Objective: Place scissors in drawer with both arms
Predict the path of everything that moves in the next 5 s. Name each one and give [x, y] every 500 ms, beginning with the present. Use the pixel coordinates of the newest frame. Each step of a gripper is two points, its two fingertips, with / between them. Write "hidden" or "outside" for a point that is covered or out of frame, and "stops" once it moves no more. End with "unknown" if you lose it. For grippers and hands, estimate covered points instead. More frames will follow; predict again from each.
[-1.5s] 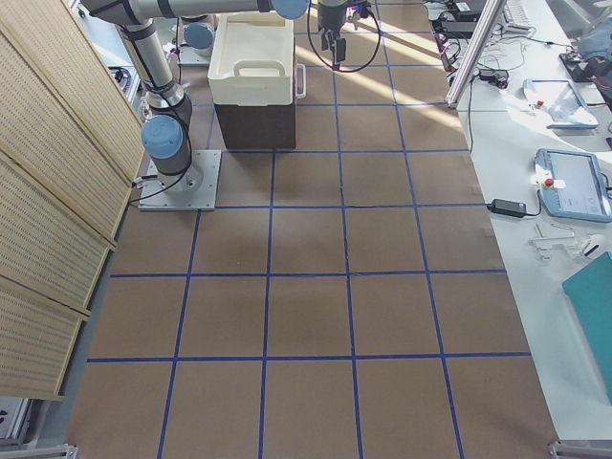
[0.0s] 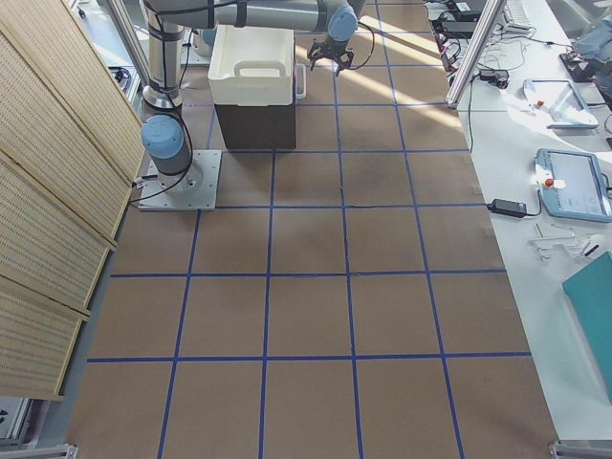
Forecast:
wooden drawer with white handle: [272, 84] [272, 84] [272, 84] [272, 84] [272, 84] [280, 84] [293, 85] [307, 85] [315, 86] stops
robot's left gripper: outside outside outside [359, 6]/[342, 8] [361, 11]/[344, 14] [362, 14]/[345, 17] [361, 17]/[345, 19] [360, 18]/[344, 19] [356, 18]/[345, 19] [354, 17]/[348, 18] [355, 13]/[349, 14]
robot's right gripper: [311, 71]/[334, 76] [306, 77]/[328, 82] [304, 78]/[324, 83] [301, 79]/[321, 85] [302, 81]/[318, 86] [308, 84]/[321, 87] [323, 85]/[336, 87] [337, 87]/[350, 88] [344, 87]/[356, 88] [349, 87]/[361, 87] [353, 79]/[372, 78]

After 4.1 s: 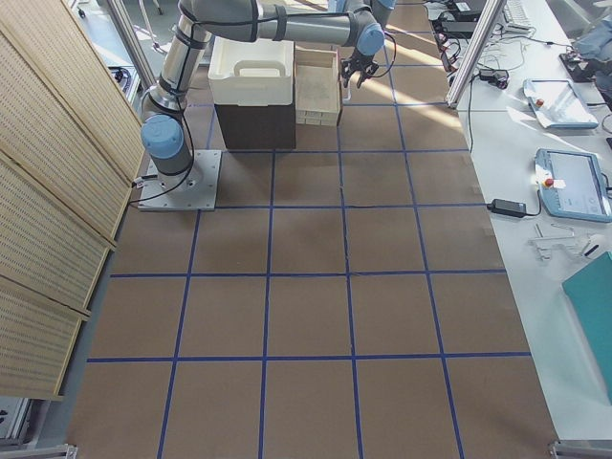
orange-handled scissors: hidden hidden hidden hidden hidden hidden [335, 39] [323, 54] [320, 62] [318, 70] [315, 78]
robot's left gripper: [355, 18]/[346, 19] [354, 17]/[348, 18] [355, 12]/[349, 12] [356, 5]/[350, 6] [355, 10]/[348, 11] [350, 22]/[343, 23] [339, 39]/[332, 40] [327, 55]/[319, 56] [321, 64]/[313, 65] [320, 71]/[312, 71] [319, 73]/[311, 73]
robot's right gripper: [345, 87]/[357, 88] [349, 86]/[361, 87] [354, 77]/[375, 76] [355, 61]/[381, 62] [333, 51]/[360, 56] [314, 42]/[333, 56] [313, 39]/[320, 57] stops

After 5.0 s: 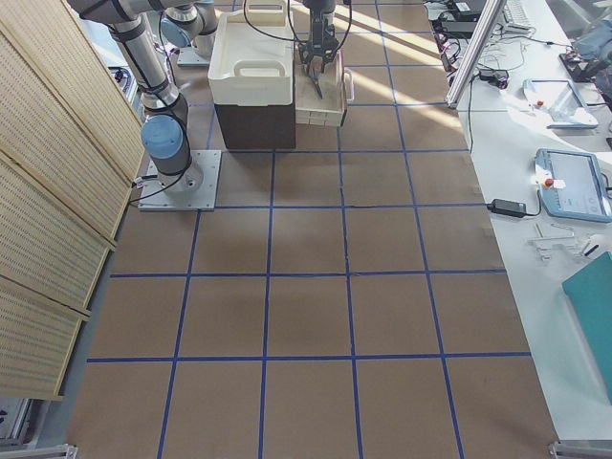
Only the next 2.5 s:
robot's left gripper: [320, 72]/[310, 73] [326, 62]/[304, 65] [327, 42]/[309, 50] [332, 10]/[320, 20] outside outside

